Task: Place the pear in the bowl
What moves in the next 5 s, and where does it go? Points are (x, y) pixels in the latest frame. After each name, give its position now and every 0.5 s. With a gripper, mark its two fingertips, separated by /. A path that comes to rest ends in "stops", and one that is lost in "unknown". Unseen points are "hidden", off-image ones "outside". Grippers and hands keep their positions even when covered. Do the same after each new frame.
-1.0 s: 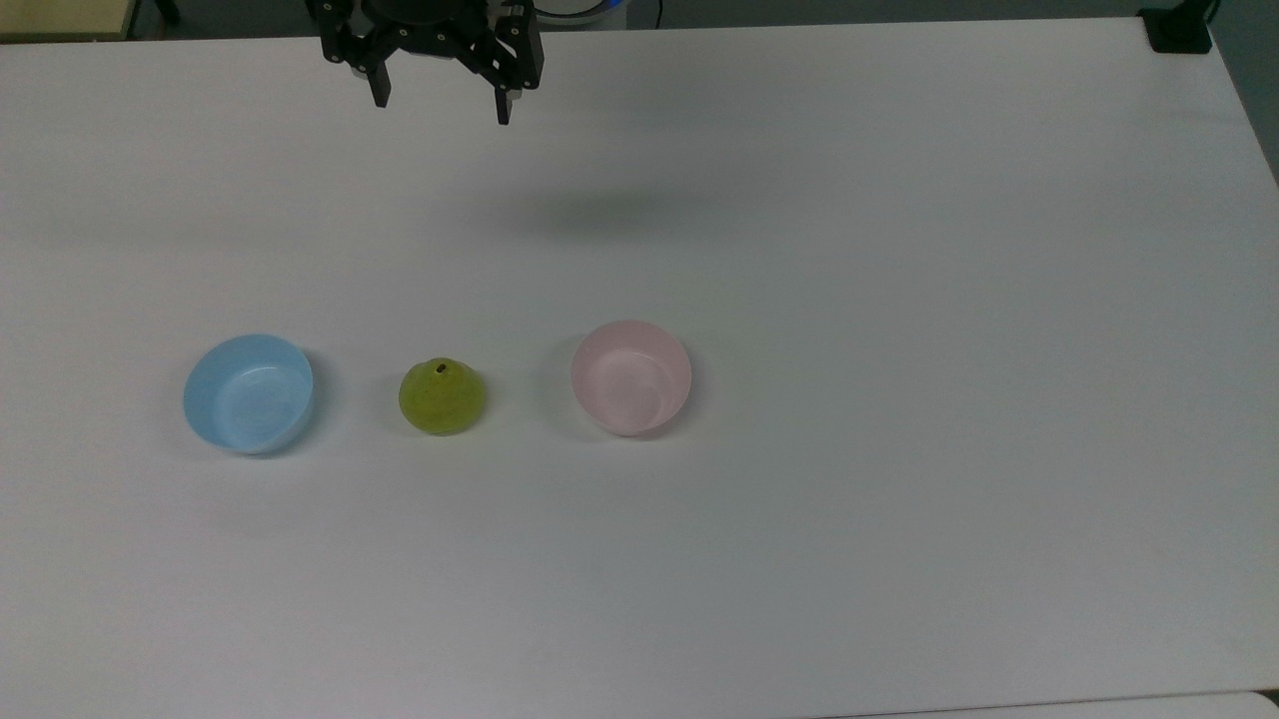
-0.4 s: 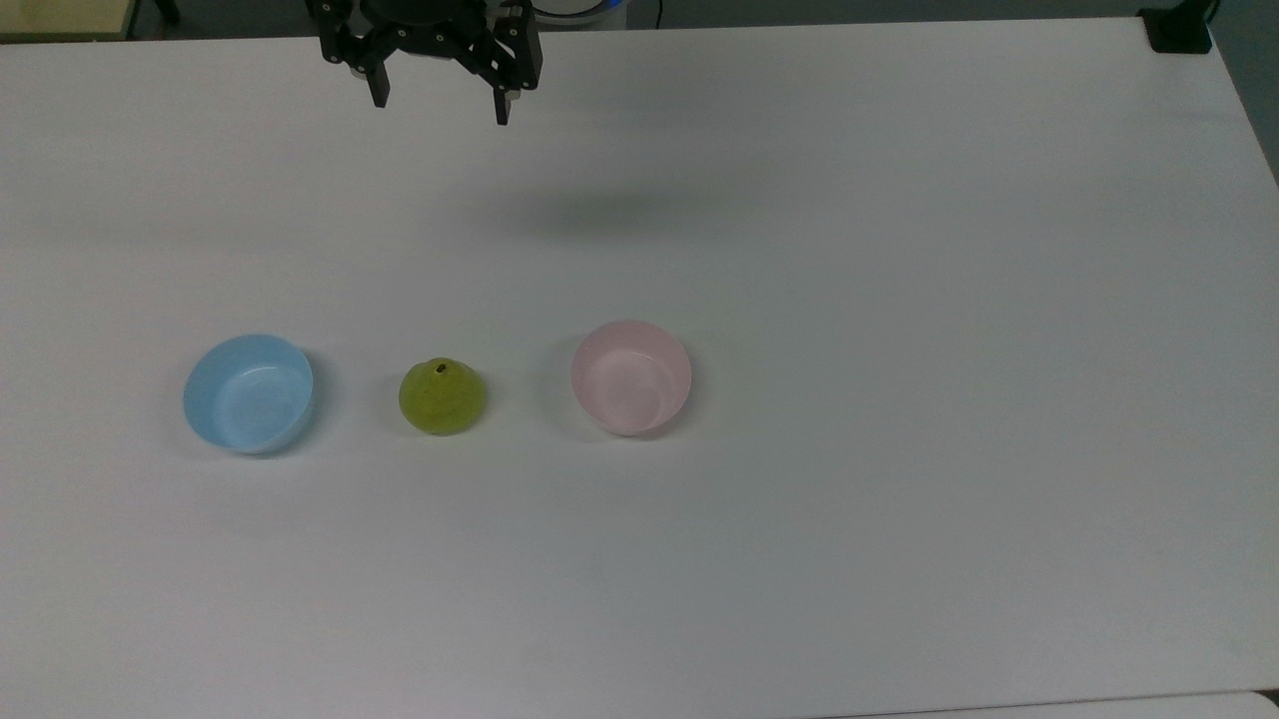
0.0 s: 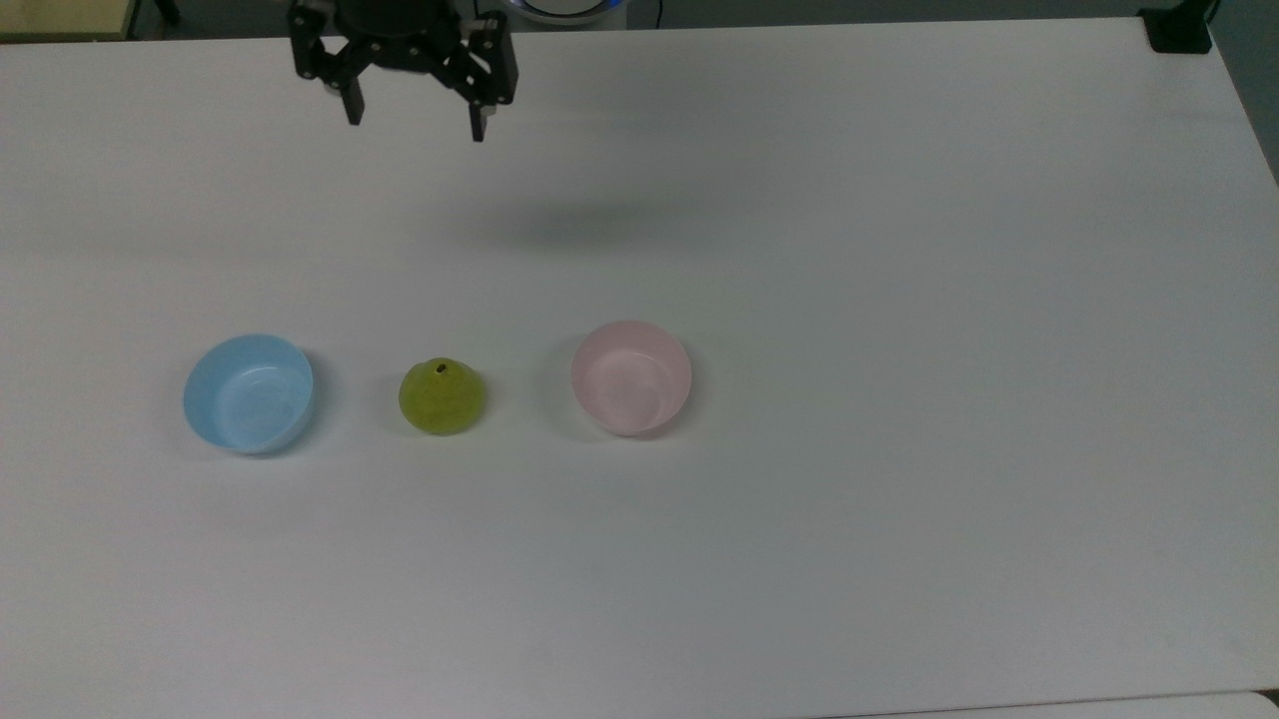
green pear: (442, 397) (442, 397) (442, 397) (442, 398) (444, 399) (443, 355) (565, 350) (608, 357) (623, 366) (617, 382) (621, 383)
gripper: (364, 122)/(475, 137) (343, 237)/(447, 250) (375, 326)/(469, 336) (404, 369)/(493, 376) (410, 388)/(485, 394) (403, 347)/(479, 353) (526, 341)/(603, 345) (573, 346)/(647, 347) (594, 351)/(666, 350) (586, 361)/(677, 361) (539, 307)/(637, 313)

